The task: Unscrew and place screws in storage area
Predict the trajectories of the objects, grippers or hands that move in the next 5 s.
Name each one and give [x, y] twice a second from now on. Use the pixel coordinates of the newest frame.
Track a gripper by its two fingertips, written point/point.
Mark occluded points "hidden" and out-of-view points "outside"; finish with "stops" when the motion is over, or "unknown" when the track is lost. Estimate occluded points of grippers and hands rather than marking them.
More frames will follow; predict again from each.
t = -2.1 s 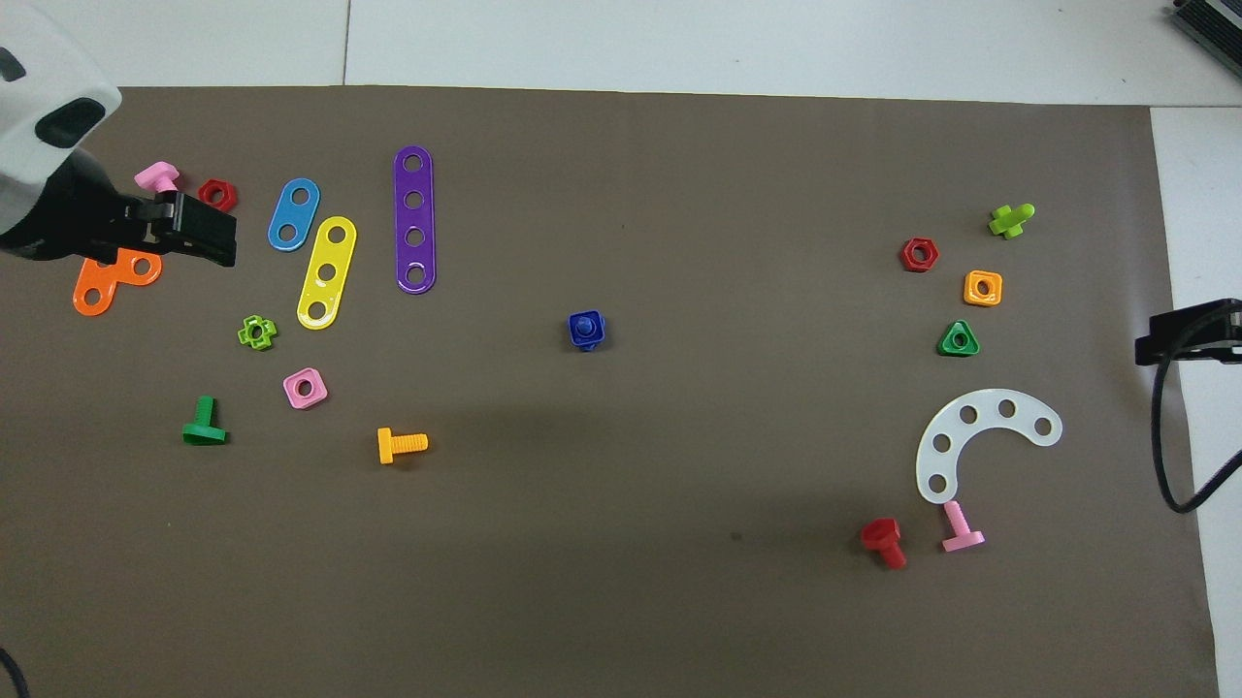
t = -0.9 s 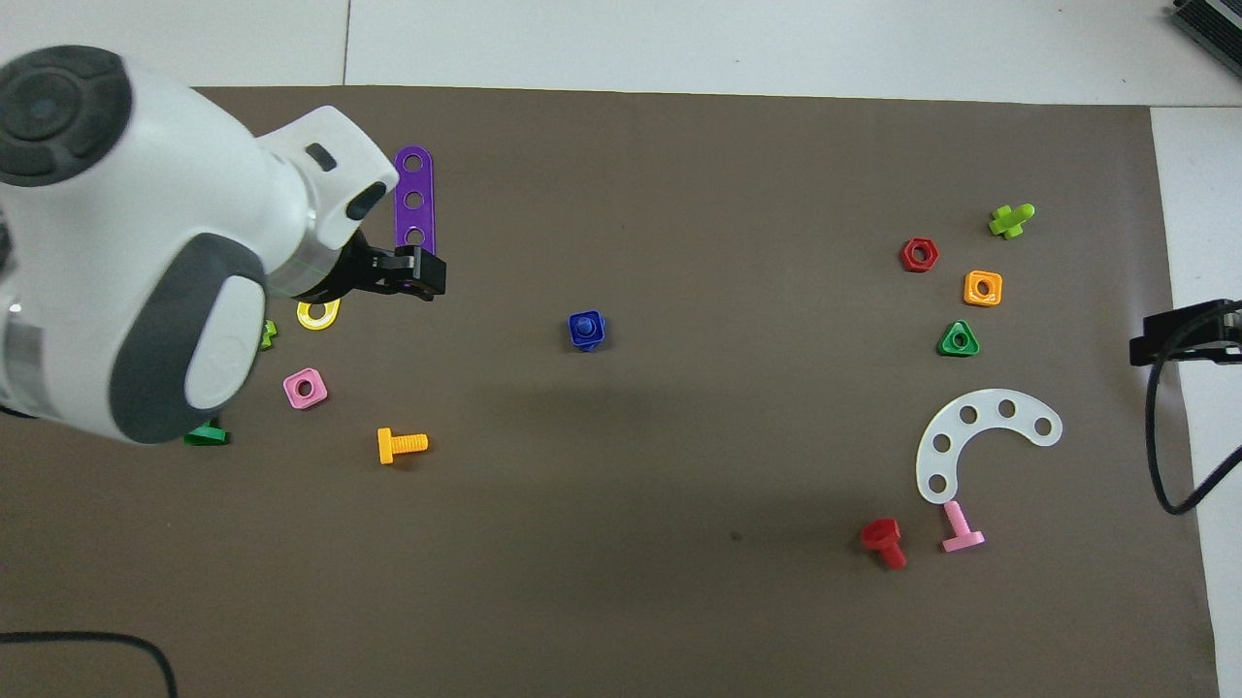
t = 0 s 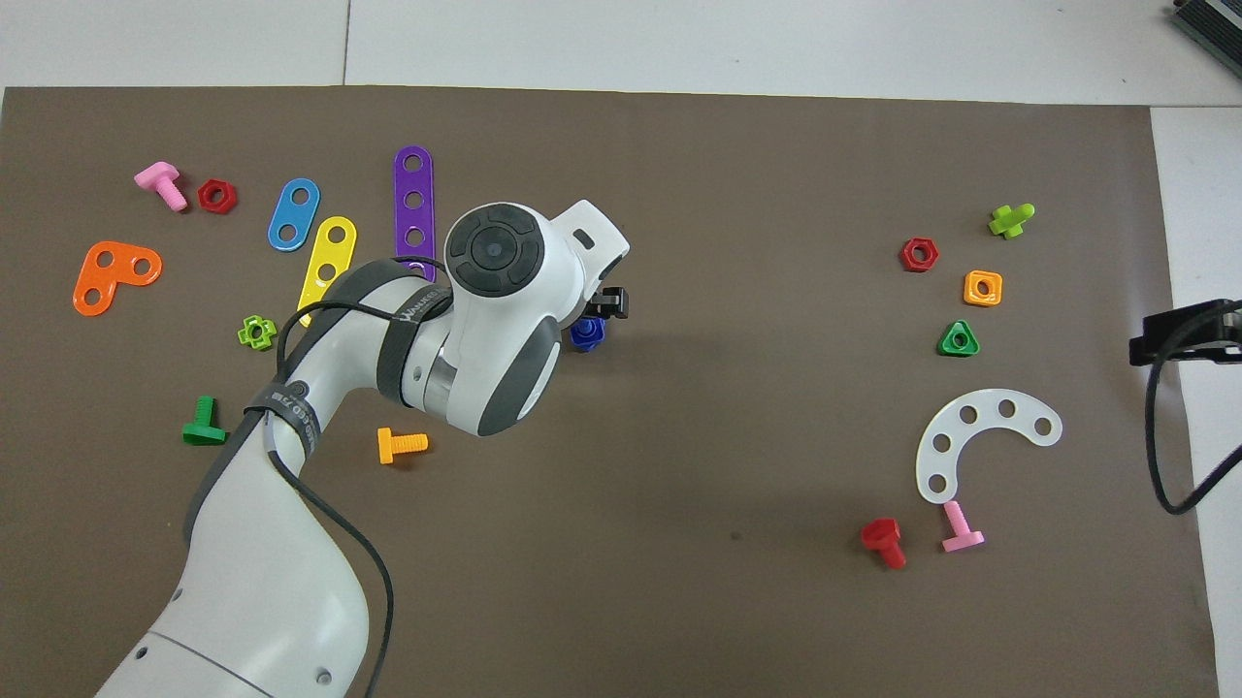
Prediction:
blue square nut: [586, 328] [586, 328] hidden hidden hidden hidden hidden hidden [470, 285] [393, 316] [399, 344]
robot's left gripper: [606, 308]/[543, 307] [610, 325]/[556, 323] [610, 328]/[565, 325] [610, 331]/[565, 329] [608, 333]/[570, 331] [607, 330]/[572, 328] [613, 321]/[578, 318] [567, 288]/[530, 287] [443, 283]/[407, 278] [405, 328]/[371, 322] [420, 347]/[364, 337]
robot's right gripper: outside/[1141, 351] outside/[1140, 352] outside/[1137, 356] outside/[1138, 356] outside/[1135, 358] outside/[1140, 362] outside/[1135, 361] [1139, 335]/[1036, 323] [847, 300]/[760, 288] [736, 280]/[661, 262] [706, 281]/[632, 263]

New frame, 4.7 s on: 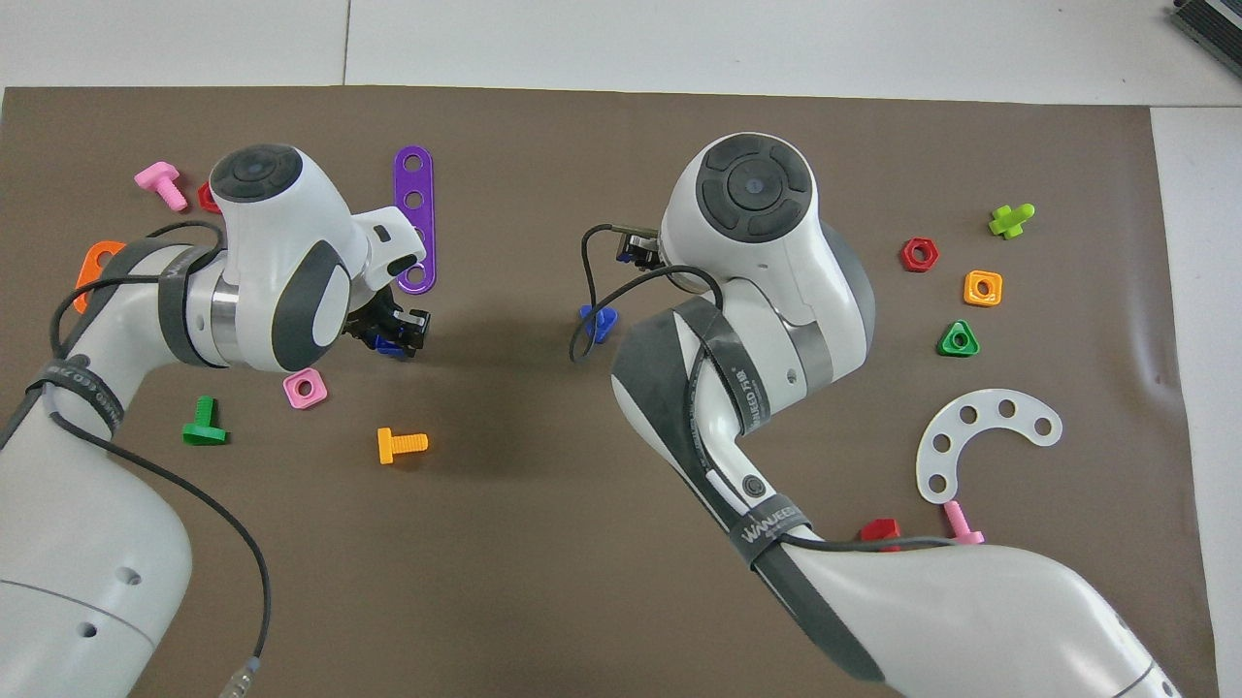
blue screw: [598, 322] [598, 322] [598, 322] hidden hidden hidden hidden hidden [924, 314] [925, 328] [913, 334]
robot's left gripper: [408, 347]/[374, 341] [421, 336]/[355, 324] [391, 284]/[322, 276] [411, 274]/[343, 263] [378, 241]/[305, 233] [191, 208]/[96, 210] [97, 289]/outside [125, 314]/[21, 318] [114, 308]/[5, 310] [113, 306]/[3, 309] [116, 291]/[6, 293]
robot's right gripper: [724, 281]/[650, 262] [679, 283]/[605, 266] [633, 289]/[562, 280] [629, 316]/[568, 310] [616, 312]/[581, 309] [613, 314]/[589, 313] [614, 302]/[600, 301] [795, 267]/[779, 264] [935, 302]/[920, 300] [930, 325]/[916, 323] [920, 331]/[907, 329]

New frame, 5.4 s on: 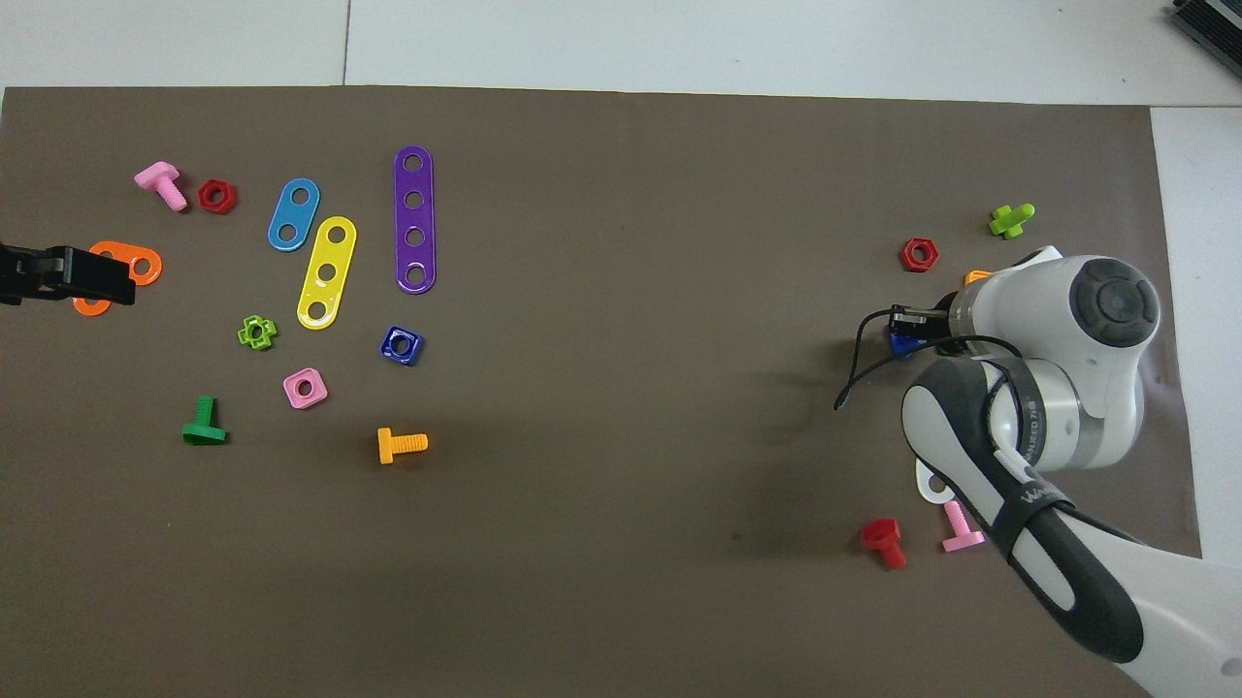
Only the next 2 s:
robot's right gripper: [948, 320]/[899, 312] [1101, 317]/[1012, 298] [1233, 397]/[1130, 387] outside/[1144, 357] [1227, 355]/[1118, 354]

